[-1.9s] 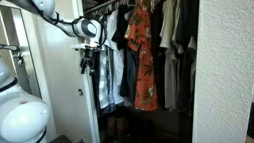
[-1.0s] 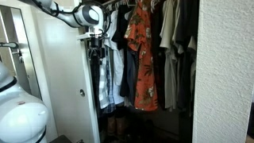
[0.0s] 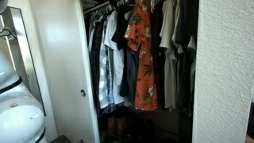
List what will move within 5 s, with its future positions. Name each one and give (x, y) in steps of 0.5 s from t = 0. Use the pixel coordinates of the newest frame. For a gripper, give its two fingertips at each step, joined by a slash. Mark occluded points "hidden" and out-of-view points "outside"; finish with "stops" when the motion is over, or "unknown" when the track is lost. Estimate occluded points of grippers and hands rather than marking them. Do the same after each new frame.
gripper: (128, 8)/(120, 12) (142, 1)/(133, 6) outside/(139, 4) (148, 5)/(145, 7) (147, 8)/(146, 8) (146, 6)/(146, 6) (147, 4)/(146, 5) (149, 4)/(148, 5) stops

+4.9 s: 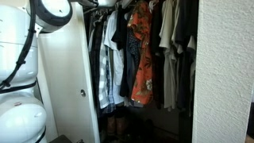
orange floral shirt on hanger: (142, 52) (142, 51) (141, 49) (141, 49) (139, 49) (138, 49) (135, 51) (132, 52) (128, 54) (121, 58) (113, 63)
gripper: (151, 4)/(150, 5) (150, 3)/(150, 3) (148, 0)/(148, 1) (147, 1)/(147, 1) (145, 0)/(145, 1) outside outside (126, 1)/(125, 2) (116, 5)/(115, 6) (101, 12)/(101, 13) (87, 17)/(87, 17)

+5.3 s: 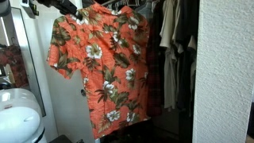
orange floral shirt on hanger: (108, 66) (107, 67) (106, 69) (103, 70) (94, 69) (80, 69) (70, 66) (68, 61) (67, 57) (69, 53) (73, 53)
gripper: (83, 19)/(83, 19) (85, 21)/(84, 22) (85, 21)/(84, 22) (84, 20)/(83, 21) (74, 15)/(74, 15) (62, 10)/(62, 10) (47, 4)/(47, 5) outside outside outside outside

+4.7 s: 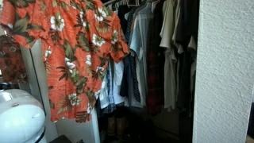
orange floral shirt on hanger: (71, 51) (75, 54) (82, 52) (87, 51) (94, 50) (99, 50) (105, 50) (111, 49) (118, 50) (121, 50) (123, 50)
gripper: outside outside outside outside outside outside outside outside outside (122, 3)/(122, 4) (124, 5)/(123, 5)

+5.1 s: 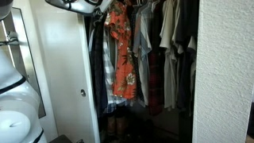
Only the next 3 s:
gripper: (125, 4)/(124, 5) (129, 4)/(128, 5) (131, 7)/(130, 8) (131, 8)/(130, 8) outside/(125, 5) outside outside

